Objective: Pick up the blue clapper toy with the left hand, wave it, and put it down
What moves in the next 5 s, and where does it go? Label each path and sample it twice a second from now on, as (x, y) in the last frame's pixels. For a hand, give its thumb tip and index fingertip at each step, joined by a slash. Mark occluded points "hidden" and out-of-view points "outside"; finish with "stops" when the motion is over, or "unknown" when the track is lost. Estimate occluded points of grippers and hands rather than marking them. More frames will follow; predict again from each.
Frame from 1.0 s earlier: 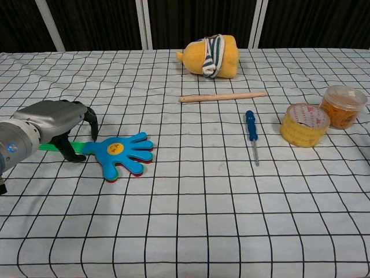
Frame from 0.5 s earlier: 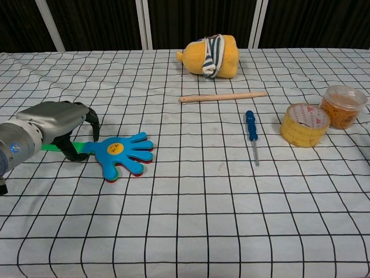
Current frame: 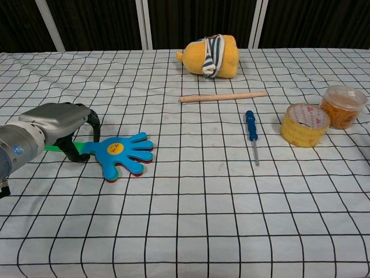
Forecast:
blue hand-shaped clapper toy: (99, 152) (98, 152) (97, 151) (112, 127) (120, 93) (119, 50) hidden (30, 74) hidden (59, 30) (57, 42)
left robot hand: (88, 158)/(97, 142) (87, 158)/(95, 143) (86, 155)/(94, 141) (102, 132)/(107, 118) (110, 100)/(112, 83) (81, 37)/(81, 24) (33, 24)/(32, 17) (16, 80)/(18, 61) (57, 10)/(55, 0) (47, 44)/(48, 19) (46, 53)/(46, 30)

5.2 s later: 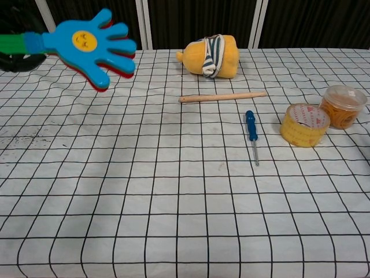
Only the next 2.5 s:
blue hand-shaped clapper toy: (57, 47) (65, 13) (41, 54) (72, 29) (102, 100) (92, 142)
left robot hand: (45, 57)/(45, 34) (48, 28)/(47, 10) (28, 64)/(27, 43) (62, 43)/(61, 17) (90, 107)/(96, 87) (77, 139)/(94, 105)

